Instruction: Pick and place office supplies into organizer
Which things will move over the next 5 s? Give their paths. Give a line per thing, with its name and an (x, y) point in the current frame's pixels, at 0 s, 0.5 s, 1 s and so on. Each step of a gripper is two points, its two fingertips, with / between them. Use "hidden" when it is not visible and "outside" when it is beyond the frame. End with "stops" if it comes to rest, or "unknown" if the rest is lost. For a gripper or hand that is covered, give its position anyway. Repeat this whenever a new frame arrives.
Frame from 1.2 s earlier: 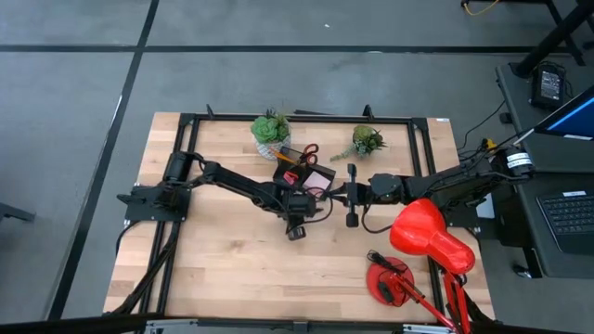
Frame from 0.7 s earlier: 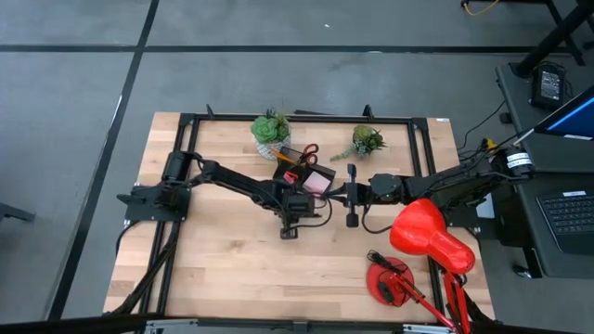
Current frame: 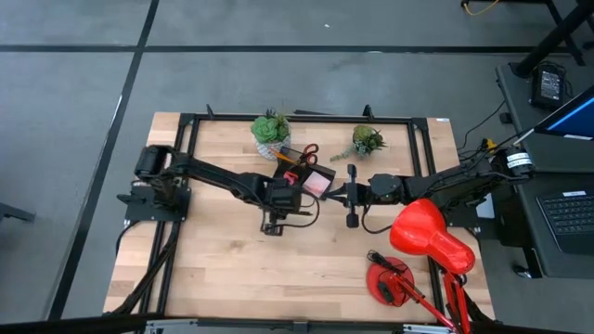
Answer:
black pen: (265, 214) (291, 181) (301, 161) (295, 152) (294, 150) (294, 149) (296, 154) (297, 161) stops
robot's left gripper: (287, 212)/(287, 213) (293, 195)/(293, 197) (293, 165)/(293, 166) (296, 151)/(296, 152) (295, 148)/(296, 149) (295, 149)/(295, 149) (294, 147)/(296, 150) (296, 149)/(297, 153) (299, 166)/(299, 166) (270, 157)/(270, 157) (240, 151)/(240, 152)
robot's right gripper: (324, 196)/(324, 195) (324, 196)/(324, 195) (324, 196)/(324, 195) (324, 196)/(324, 195) (324, 196)/(324, 195) (324, 196)/(324, 195) (324, 196)/(324, 195) (324, 196)/(324, 195) (324, 196)/(324, 196) (319, 188)/(319, 188) (345, 160)/(345, 160)

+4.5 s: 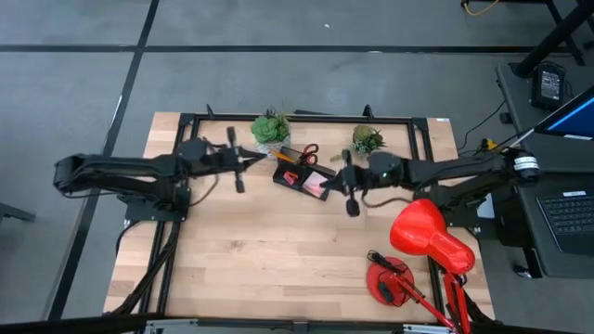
robot's left gripper: (268, 156)/(268, 156) (240, 153)/(240, 153) (225, 158)/(225, 158) (234, 167)/(234, 167) stops
robot's right gripper: (319, 187)/(319, 187) (347, 159)/(347, 159) (361, 165)/(361, 165) (368, 173)/(368, 173) (376, 177)/(376, 177) (377, 179)/(377, 179) (375, 181)/(375, 179) (375, 182)/(375, 181) (374, 197)/(374, 196) stops

